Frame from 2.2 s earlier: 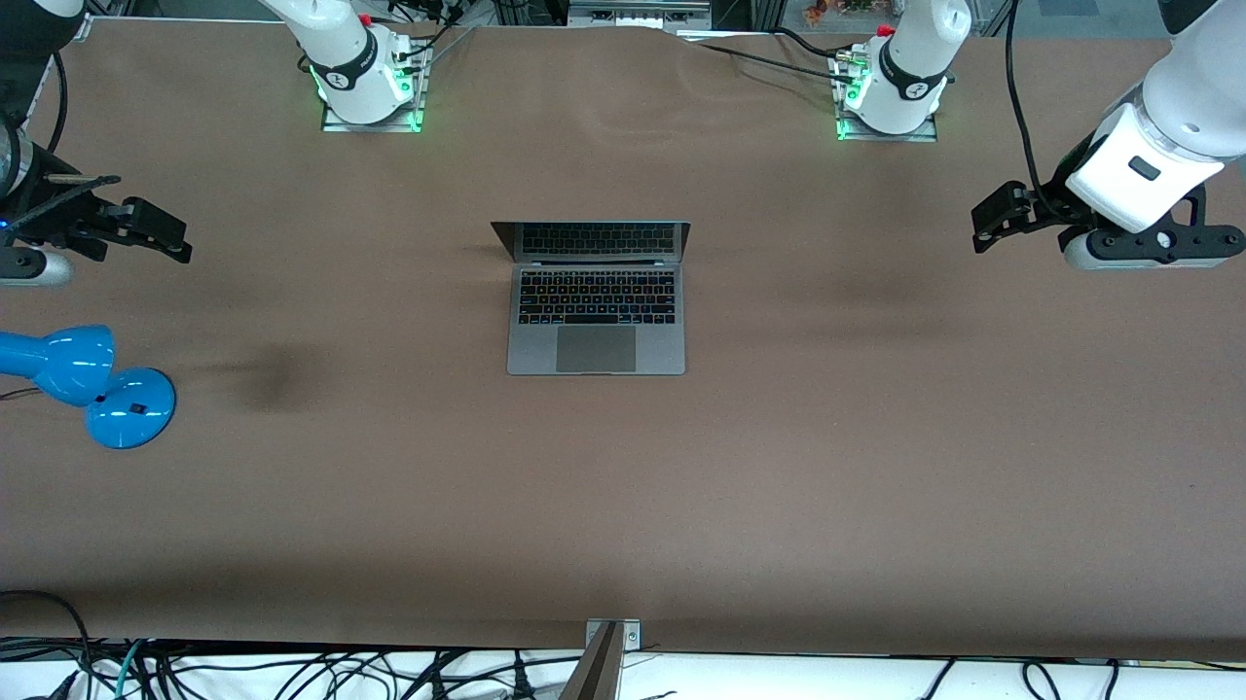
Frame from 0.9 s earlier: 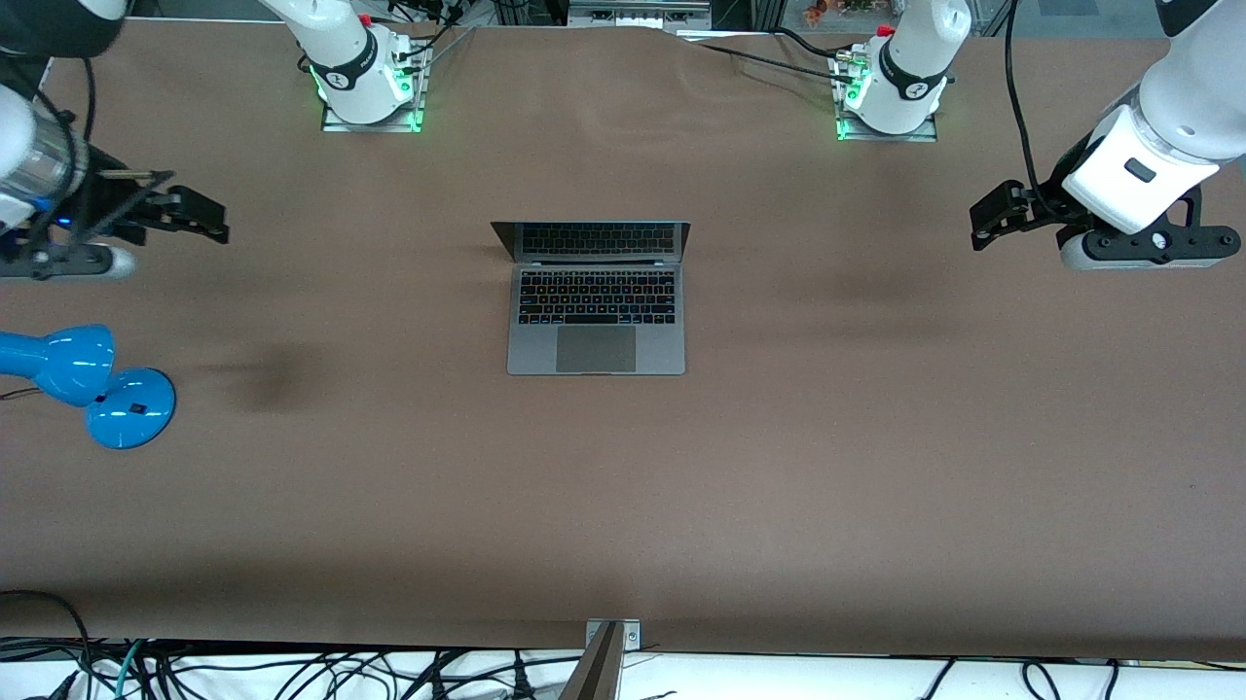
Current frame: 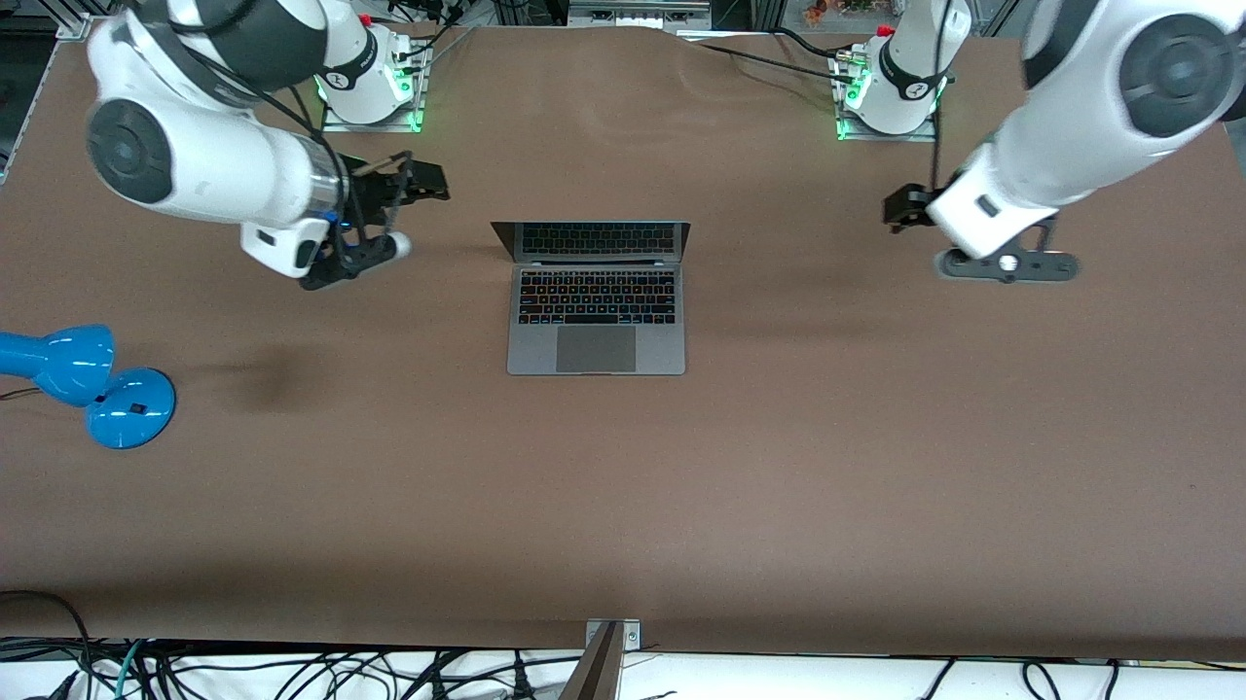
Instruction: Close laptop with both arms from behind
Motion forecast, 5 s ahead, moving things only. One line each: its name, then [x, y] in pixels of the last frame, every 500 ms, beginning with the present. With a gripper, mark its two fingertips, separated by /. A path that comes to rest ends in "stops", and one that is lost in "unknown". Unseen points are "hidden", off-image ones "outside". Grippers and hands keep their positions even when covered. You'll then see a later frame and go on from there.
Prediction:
robot's left gripper: [899, 226]/[974, 229] [802, 208]/[870, 203] [728, 198]/[791, 186] [684, 183]/[742, 171] [654, 175]/[681, 168] [656, 185]/[657, 185] [652, 211]/[652, 211] [651, 235]/[652, 234] [659, 257]/[659, 257] [660, 277]/[660, 277] [659, 299]/[659, 299]
robot's right gripper: [384, 217]/[441, 194] [467, 180]/[520, 179] [516, 159]/[524, 159] [515, 165]/[516, 165] [517, 192]/[518, 192] [517, 214]/[518, 214] [514, 242]/[514, 242] [512, 264]/[512, 264] [510, 292]/[510, 292] [509, 314]/[510, 314] [510, 328]/[510, 328]

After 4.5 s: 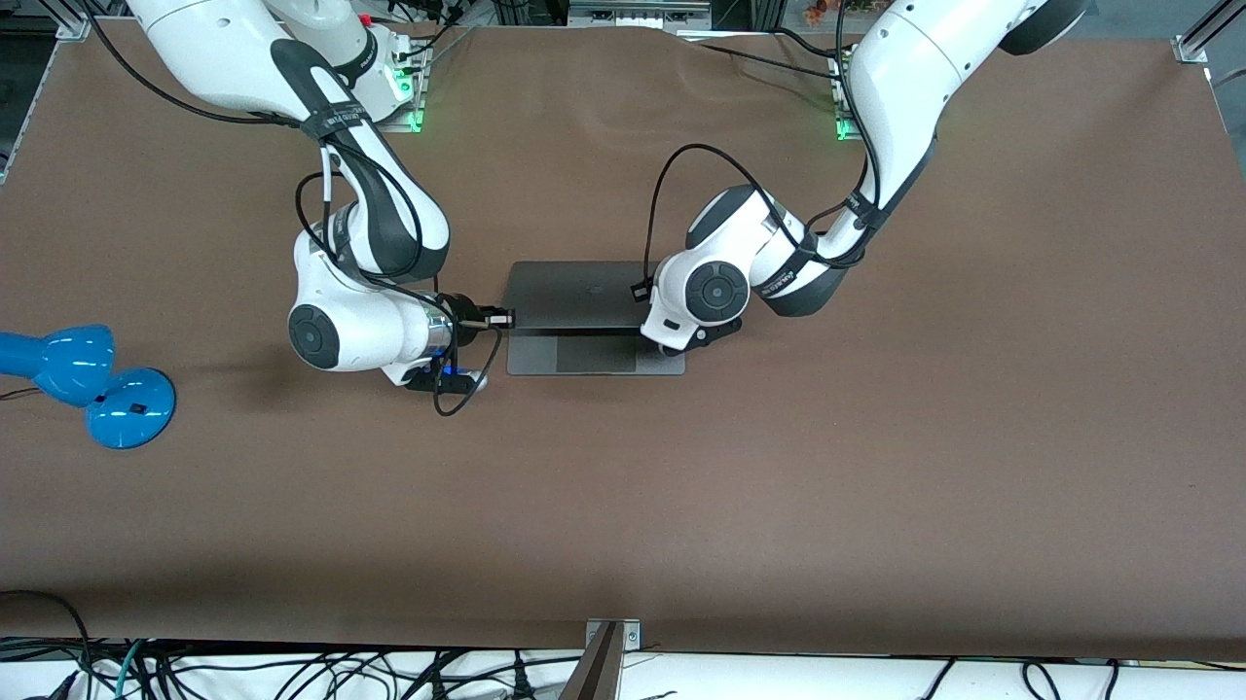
robot's left gripper: [660, 277]/[660, 277] [659, 299]/[659, 299] [659, 312]/[660, 311] [660, 315]/[660, 315] [660, 315]/[661, 315] [659, 318]/[662, 317] [668, 335]/[697, 324] [717, 333]/[775, 317] [807, 328]/[872, 313] [908, 308]/[979, 297] [968, 285]/[1044, 277]
robot's right gripper: [509, 314]/[510, 314] [510, 329]/[510, 329] [511, 348]/[512, 348] [519, 357]/[519, 357] [525, 362]/[526, 362] [512, 366]/[532, 365] [457, 351]/[507, 345] [327, 298]/[391, 290] [215, 248]/[290, 247] [159, 219]/[238, 223] [99, 210]/[176, 220]

